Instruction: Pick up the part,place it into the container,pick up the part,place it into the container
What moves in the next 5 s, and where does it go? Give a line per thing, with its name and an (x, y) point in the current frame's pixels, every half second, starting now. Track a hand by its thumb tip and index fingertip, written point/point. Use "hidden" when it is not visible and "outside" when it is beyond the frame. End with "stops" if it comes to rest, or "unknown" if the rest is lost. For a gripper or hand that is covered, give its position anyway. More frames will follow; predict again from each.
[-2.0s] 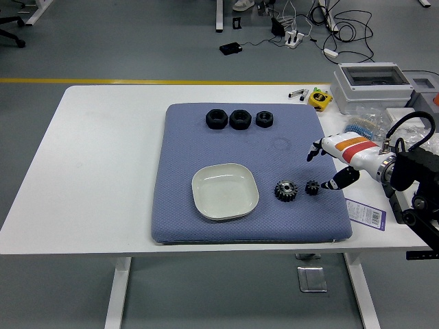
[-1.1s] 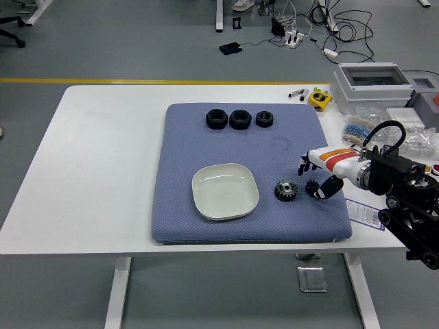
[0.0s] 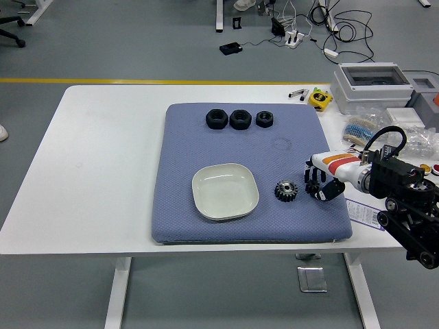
white five-fingered robot hand: (316, 195)/(307, 182) (310, 198)/(308, 182) (308, 196)/(312, 183) (306, 194)/(308, 179) (315, 190)/(313, 173) (316, 199)/(312, 172) (313, 198)/(308, 170) (319, 195)/(316, 178) (317, 197)/(313, 182) (316, 197)/(309, 180) (317, 196)/(309, 179)

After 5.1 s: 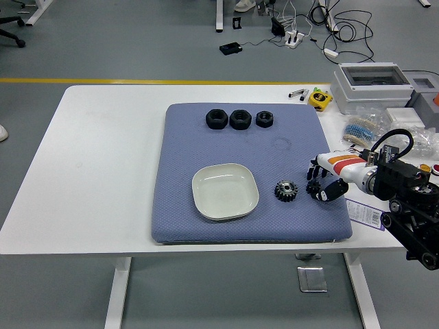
small black gear: (313, 188) (313, 188) (313, 188) (313, 188) (314, 188) (313, 183) (294, 170) (250, 174) (235, 186) (241, 197) (241, 197)
white five-fingered robot hand: (318, 196)/(309, 179) (317, 197)/(310, 184) (318, 196)/(311, 182) (317, 196)/(314, 183) (315, 195)/(316, 184) (312, 189)/(317, 178) (294, 178)/(299, 166) (250, 182)/(254, 170) (232, 189)/(235, 172) (233, 191)/(235, 167) (272, 186)/(274, 162)

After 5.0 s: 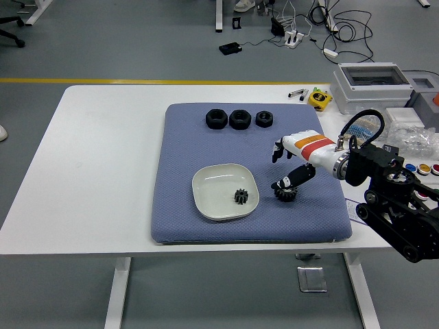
large black gear: (286, 191) (286, 191) (287, 191) (289, 191) (289, 192) (283, 180) (238, 171) (223, 182) (221, 187) (217, 195) (217, 195)
white five-fingered robot hand: (272, 186)/(274, 162) (277, 202)/(273, 171) (281, 206)/(278, 180) (283, 202)/(281, 184) (283, 202)/(282, 185) (276, 191)/(274, 173) (233, 184)/(229, 163) (217, 192)/(214, 174) (216, 195)/(204, 158) (212, 185)/(204, 136) (216, 132)/(222, 80)

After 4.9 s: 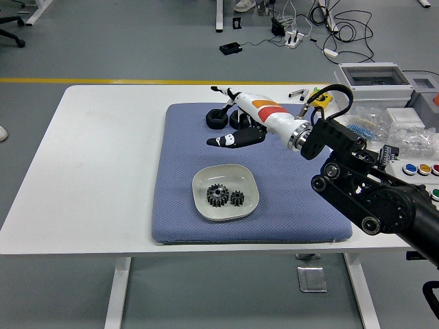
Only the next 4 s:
white five-fingered robot hand: (208, 142)/(211, 88) (250, 93)/(265, 47) (346, 67)/(327, 35) (397, 101)/(375, 104) (400, 132)/(377, 133) (395, 138)/(371, 138) (385, 140)/(365, 136) (380, 141)/(362, 137) (381, 142)/(364, 137)

